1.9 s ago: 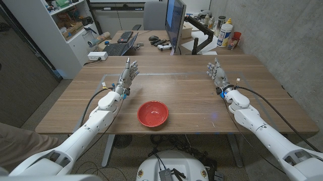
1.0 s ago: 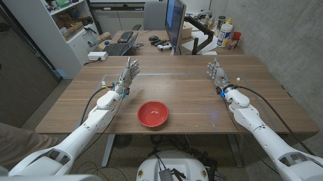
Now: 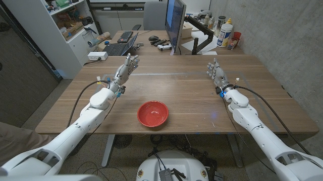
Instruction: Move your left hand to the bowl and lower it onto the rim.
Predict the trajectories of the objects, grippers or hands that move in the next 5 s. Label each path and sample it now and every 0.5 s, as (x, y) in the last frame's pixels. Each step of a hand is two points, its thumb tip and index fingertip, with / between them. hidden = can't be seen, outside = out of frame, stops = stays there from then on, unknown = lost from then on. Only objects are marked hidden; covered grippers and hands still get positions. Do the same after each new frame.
left robot hand: (129, 53)/(138, 55) (130, 54)/(138, 55) (132, 55)/(139, 55) (135, 57)/(143, 56) (139, 60)/(147, 57) (143, 63)/(151, 59) (142, 67)/(149, 62) (141, 70)/(147, 65) (141, 75)/(148, 68) (143, 80)/(150, 72) (144, 85)/(153, 76)

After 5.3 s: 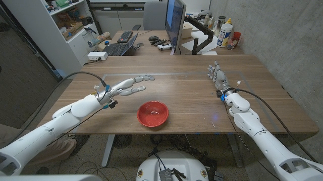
left robot hand: (145, 88)/(154, 78) (144, 92)/(153, 82) (142, 96)/(152, 85) (140, 102)/(152, 88) (139, 109)/(151, 93) (139, 114)/(152, 96) (138, 119)/(152, 100) (136, 122)/(150, 103) (136, 124)/(148, 106) (135, 125)/(148, 108) (136, 126)/(148, 110)

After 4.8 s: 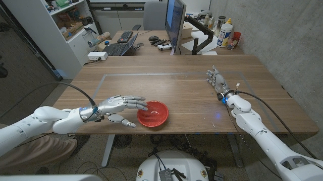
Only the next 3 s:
left robot hand: (135, 126)/(148, 109) (136, 127)/(149, 111) (137, 129)/(150, 112) (140, 129)/(151, 113) (142, 129)/(153, 114) stops

